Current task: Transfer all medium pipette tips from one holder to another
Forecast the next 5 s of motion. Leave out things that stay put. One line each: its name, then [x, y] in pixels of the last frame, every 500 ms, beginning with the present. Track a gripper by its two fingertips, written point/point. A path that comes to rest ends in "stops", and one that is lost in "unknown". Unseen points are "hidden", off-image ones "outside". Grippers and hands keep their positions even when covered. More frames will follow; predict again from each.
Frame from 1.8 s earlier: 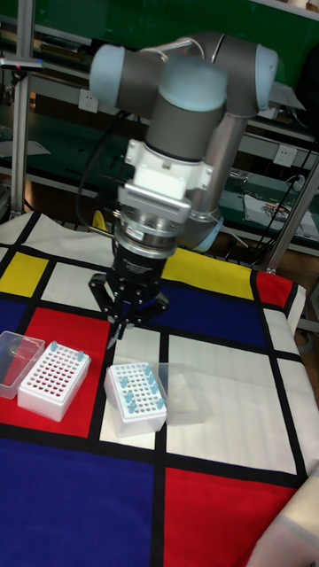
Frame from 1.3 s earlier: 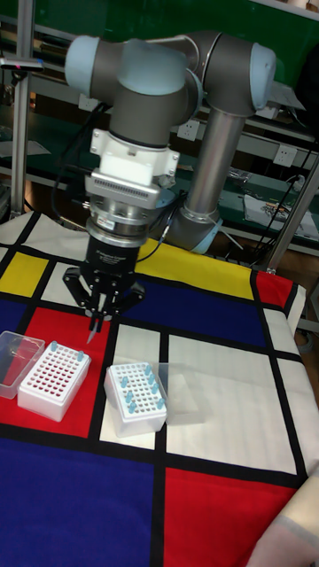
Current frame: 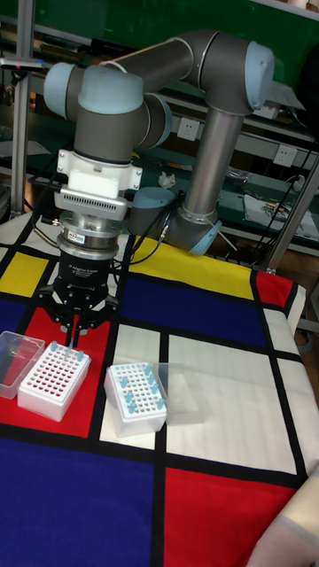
blue pipette tip: [69, 350] [67, 351] [65, 352] [63, 351] [61, 349] [62, 349] [67, 348] [68, 349] [68, 350] stops
white pipette tip holder with clear lid: [54, 382] [54, 382] [54, 382] [53, 381] [53, 380] [53, 380] [59, 378] [61, 377] stops
black two-finger gripper: [67, 346]/[75, 347] [65, 347]/[73, 348] [63, 348]/[71, 349] [61, 346]/[69, 347] [59, 344]/[67, 345] [60, 344]/[67, 345] [65, 343]/[73, 344] [66, 342]/[75, 343] [65, 340]/[75, 341] [63, 338]/[75, 339] [78, 346]/[90, 347]

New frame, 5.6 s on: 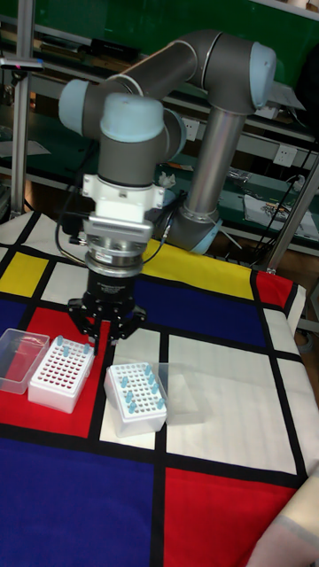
black two-finger gripper: [95, 355]/[107, 356] [105, 365]/[117, 366] [115, 375]/[127, 376] [122, 383]/[135, 385] [121, 387]/[134, 389] [120, 387]/[133, 388] [119, 386]/[131, 388] [118, 385]/[130, 387] [118, 383]/[128, 385] [117, 381]/[126, 382] [115, 377]/[123, 378]

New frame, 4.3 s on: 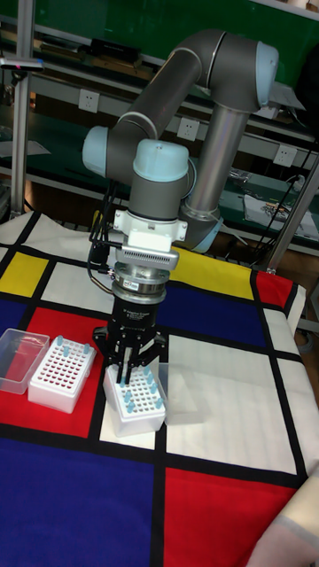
blue pipette tip: [123, 382] [120, 379] [118, 377] [118, 371] [116, 363] [106, 353] [97, 347] [78, 343] [64, 341] [55, 342] [53, 342]
white pipette tip holder with clear lid: [135, 399] [132, 398] [129, 397] stops
black two-finger gripper: [118, 382]/[127, 384] [116, 378]/[124, 380] [114, 375]/[122, 376] [115, 366]/[123, 368] [113, 356]/[121, 359] [104, 346]/[112, 348] [94, 340]/[102, 341] [75, 336]/[83, 337] [61, 335]/[69, 336] [52, 334]/[60, 336] [50, 334]/[58, 336]

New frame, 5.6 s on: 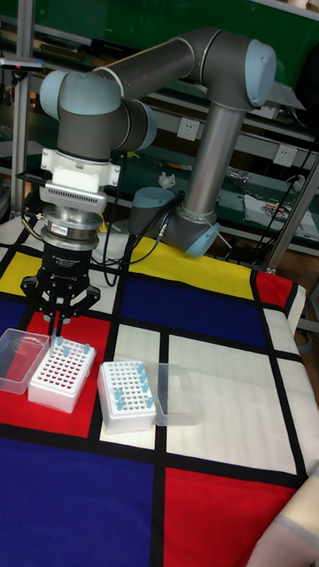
blue pipette tip: [53, 341] [53, 340] [53, 340] [52, 339] [52, 338] [54, 338] [55, 339] [56, 341] [57, 342] [58, 344] [57, 346]
black two-finger gripper: [50, 334]/[58, 336] [50, 333]/[58, 335] [50, 332]/[58, 334] [49, 331]/[57, 333] [50, 331]/[58, 332] [52, 330]/[60, 332] [53, 332]/[61, 334] [54, 333]/[62, 335] [54, 335]/[62, 337] stops

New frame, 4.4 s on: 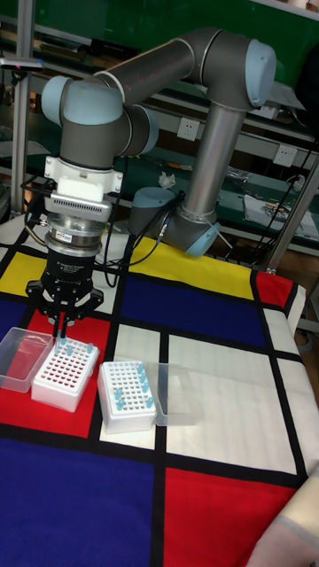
blue pipette tip: [58, 343] [57, 346] [57, 348] stops
black two-finger gripper: [55, 337]/[63, 338] [55, 336]/[64, 338] [56, 336]/[66, 337] [67, 338]/[77, 340] [93, 346]/[104, 348] [120, 354]/[131, 356] [135, 361]/[147, 363] [140, 367]/[152, 369] [139, 370]/[152, 372] [137, 370]/[150, 372] [134, 367]/[148, 369]

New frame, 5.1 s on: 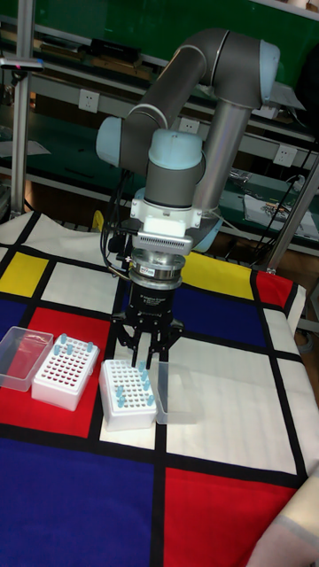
black two-finger gripper: [133, 367]/[148, 369] [133, 367]/[147, 369] [133, 367]/[146, 369] [134, 368]/[147, 370] [136, 369]/[148, 372] [136, 369]/[149, 371] [135, 368]/[149, 370] [134, 367]/[148, 369] [134, 366]/[146, 369] [133, 366]/[144, 368] [133, 365]/[141, 367]

